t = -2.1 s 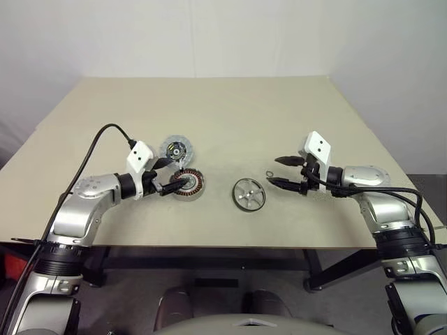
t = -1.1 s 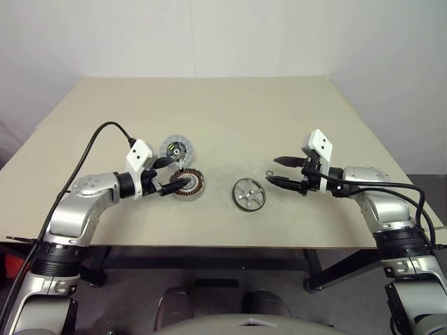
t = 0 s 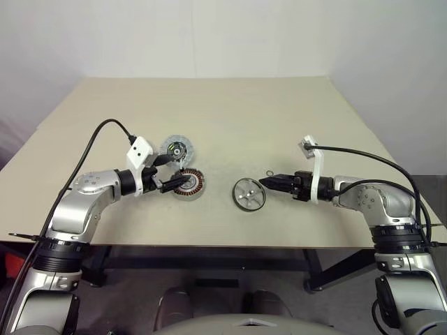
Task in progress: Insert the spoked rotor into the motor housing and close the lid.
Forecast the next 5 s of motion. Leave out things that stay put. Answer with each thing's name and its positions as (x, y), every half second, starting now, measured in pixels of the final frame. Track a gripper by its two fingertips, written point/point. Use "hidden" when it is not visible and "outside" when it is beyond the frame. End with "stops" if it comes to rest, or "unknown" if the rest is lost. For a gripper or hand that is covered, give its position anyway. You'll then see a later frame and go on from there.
spoked metal rotor: (249, 195) (249, 195) (248, 195) (243, 194) (241, 187) (238, 163) (234, 152) (232, 149) (234, 150) (233, 146) (236, 146)
left gripper: (191, 177)/(175, 156) (190, 176)/(174, 156) (187, 176)/(172, 156) (187, 175)/(170, 155) (185, 172)/(167, 153) (185, 172)/(167, 153) (185, 172)/(168, 153) (185, 172)/(168, 153) (184, 171)/(167, 152) stops
right gripper: (258, 181)/(267, 177) (260, 192)/(266, 194) (257, 194)/(263, 196) (244, 195)/(251, 196) (240, 191)/(246, 192) (236, 165)/(242, 168) (231, 152)/(235, 156) (228, 149)/(233, 154) (226, 145)/(233, 151) (227, 137)/(234, 142) (234, 136)/(241, 140)

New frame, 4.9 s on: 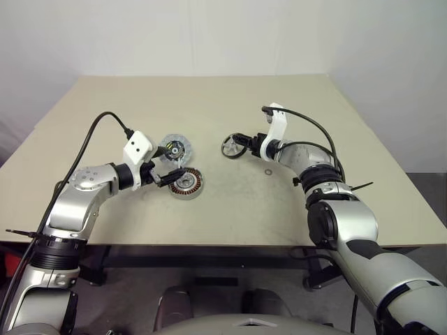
small metal washer: (268, 172) (268, 172) (268, 171) (267, 171) (267, 171) (267, 171) (267, 170) (252, 168) (212, 163) (192, 175) (182, 178)
left gripper: (186, 170)/(169, 149) (187, 170)/(169, 149) (188, 171)/(170, 150) (189, 171)/(170, 151) (187, 171)/(169, 152) (185, 171)/(168, 152) (182, 170)/(166, 150) (177, 176)/(161, 155) (169, 192)/(154, 172) (161, 204)/(145, 184) (157, 205)/(140, 186)
right gripper: (233, 137)/(239, 141) (237, 135)/(251, 137) (245, 149)/(262, 144) (254, 174)/(269, 163) (259, 173)/(269, 166) (263, 173)/(269, 169) (265, 172)/(268, 169) (249, 169)/(253, 166) (210, 165)/(214, 161) (190, 178)/(193, 174) (180, 180)/(184, 176)

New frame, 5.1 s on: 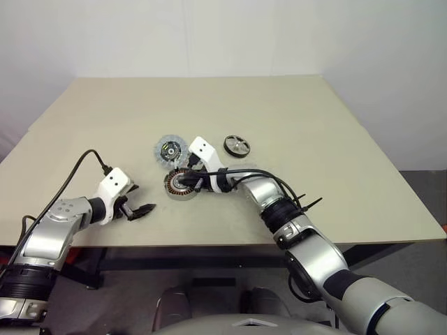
left gripper: (156, 205)/(139, 186) (156, 204)/(139, 185) (156, 202)/(138, 184) (155, 201)/(138, 183) (155, 200)/(137, 182) (154, 200)/(137, 182) (155, 200)/(137, 181) (156, 199)/(138, 181) (159, 199)/(141, 181) (162, 198)/(144, 180) (163, 198)/(146, 180)
right gripper: (178, 181)/(182, 177) (179, 182)/(183, 176) (180, 183)/(185, 176) (181, 184)/(187, 176) (178, 175)/(188, 168) (183, 176)/(192, 172) (184, 175)/(193, 172) (186, 173)/(194, 170) (189, 167)/(199, 165) (213, 147)/(224, 142) (244, 131)/(255, 132)

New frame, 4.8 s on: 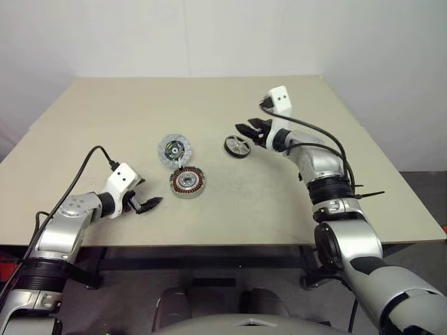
spoked metal rotor: (237, 147) (237, 147) (236, 147) (235, 147) (234, 147) (233, 143) (220, 145) (197, 153) (185, 168) (185, 174) (187, 176)
left gripper: (163, 198)/(145, 180) (163, 198)/(146, 180) (162, 199)/(145, 181) (161, 201)/(144, 183) (160, 202)/(143, 183) (160, 202)/(143, 184) (160, 201)/(143, 183) (161, 200)/(144, 182) (158, 204)/(141, 185) stops
right gripper: (235, 126)/(248, 120) (258, 140)/(266, 151) (248, 145)/(256, 155) (238, 150)/(246, 160) (231, 149)/(238, 156) (232, 146)/(236, 150) (222, 150)/(226, 154) (202, 159)/(208, 163) (190, 173)/(196, 176) (190, 178)/(196, 180) (189, 172)/(198, 180)

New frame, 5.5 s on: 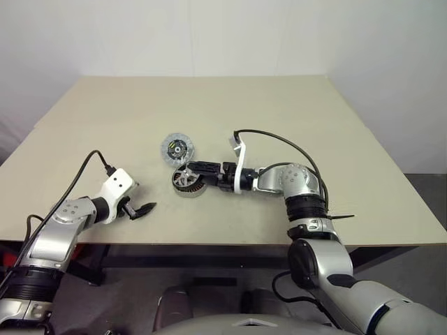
left gripper: (156, 203)/(140, 184) (159, 202)/(142, 183) (161, 200)/(144, 181) (163, 199)/(145, 180) (164, 198)/(147, 180) (169, 197)/(152, 179) (172, 195)/(156, 176) (175, 193)/(159, 173) stops
right gripper: (186, 165)/(199, 179) (194, 165)/(205, 173) (197, 161)/(211, 160) (192, 163)/(205, 156) (189, 167)/(196, 161) (196, 175)/(202, 170) (204, 180)/(209, 171) (211, 185)/(216, 172) (210, 187)/(212, 172) (203, 191)/(200, 171) (199, 192)/(197, 170)

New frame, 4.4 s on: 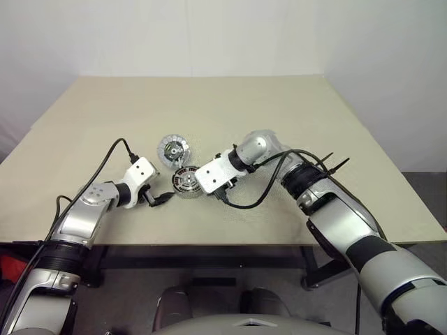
spoked metal rotor: (189, 179) (189, 179) (189, 179) (188, 179) (192, 176) (211, 169) (219, 166) (209, 167) (203, 164) (206, 160) (207, 158)
motor housing with copper coils: (189, 181) (189, 181) (189, 181) (189, 181) (192, 179) (209, 170) (216, 167) (207, 169) (203, 167) (206, 162) (207, 160)
motor lid with circuit board: (173, 151) (175, 149) (177, 148) (175, 150) (184, 144) (215, 143) (233, 147) (232, 152) hidden (229, 137) (231, 136)
right gripper: (203, 191)/(201, 171) (200, 192)/(197, 170) (197, 193)/(194, 170) (195, 194)/(191, 170) (199, 191)/(194, 166) (210, 182)/(209, 158) (213, 177)/(215, 155) (200, 175)/(207, 157) (190, 167)/(199, 154) (193, 161)/(202, 150) (197, 144)/(208, 137)

